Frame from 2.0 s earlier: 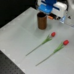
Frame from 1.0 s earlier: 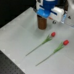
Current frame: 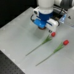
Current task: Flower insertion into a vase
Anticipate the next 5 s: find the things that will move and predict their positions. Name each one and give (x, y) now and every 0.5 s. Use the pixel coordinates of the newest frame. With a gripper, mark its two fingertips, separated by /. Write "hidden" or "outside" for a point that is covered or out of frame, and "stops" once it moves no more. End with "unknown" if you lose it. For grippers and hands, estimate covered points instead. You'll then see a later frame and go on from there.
red tulip: (42, 44) (42, 44) (42, 44) (42, 44) (42, 44) (42, 44) (42, 44) (42, 44) (41, 44) (41, 43) (40, 40)
gripper: (42, 26)/(50, 32) (40, 33)/(47, 38) (39, 36)/(46, 41) (39, 38)/(46, 44) (39, 39)/(46, 45) (39, 40)/(46, 45) (39, 41)/(46, 46) (40, 42)/(44, 46) (41, 43)/(43, 44) (42, 42)/(42, 42) (41, 40)/(42, 40)

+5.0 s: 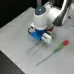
red tulip: (40, 40) (41, 34) (42, 27) (42, 20) (43, 14) (46, 7) (44, 1) (41, 0) (42, 0) (42, 0) (44, 0)
gripper: (41, 40)/(42, 40) (42, 34)/(42, 35) (43, 28)/(43, 28) (44, 21)/(44, 21) (45, 14)/(45, 14) (47, 7)/(48, 7) (45, 2)/(46, 2) outside outside outside outside

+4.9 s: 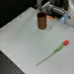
red tulip: (43, 0) (46, 0) (48, 1) (49, 1) (48, 1) (48, 1) (48, 2) (47, 3) (47, 3) (46, 4) (45, 6)
gripper: outside outside outside outside outside outside outside outside (48, 0)/(49, 0) (47, 3)/(48, 3) (46, 7)/(46, 7)

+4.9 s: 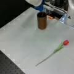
red tulip: (45, 6) (46, 7) (46, 7) (47, 7) stops
gripper: (46, 6)/(46, 6) (45, 8)/(46, 8) (41, 6)/(47, 9) (38, 5)/(46, 9) (41, 6)/(49, 9) (47, 11)/(56, 15) (51, 19)/(61, 24) (54, 29)/(64, 35) (53, 37)/(62, 42) (53, 41)/(61, 48) (52, 45)/(61, 51)

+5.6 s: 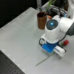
red tulip: (53, 53) (53, 53) (53, 53) (53, 53) (53, 53) (53, 52) (54, 50) (54, 45) (54, 39) (51, 30) (47, 22)
gripper: (50, 48)/(57, 54) (49, 50)/(57, 55) (49, 50)/(57, 56) (50, 51)/(56, 56) (52, 52)/(54, 54) (53, 53)/(53, 53) (54, 49)/(54, 50) (54, 45)/(54, 46) (54, 39)/(54, 40) (50, 29)/(51, 29) (48, 23)/(49, 24)

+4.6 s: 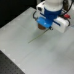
red tulip: (50, 28) (47, 21) (43, 11) (42, 7) (42, 3) (41, 0) (40, 0) (40, 0) (43, 0) (45, 0) (45, 0)
gripper: (50, 28)/(51, 29) (47, 21)/(48, 22) (43, 10)/(44, 10) (44, 2)/(45, 3) outside outside outside outside outside outside outside

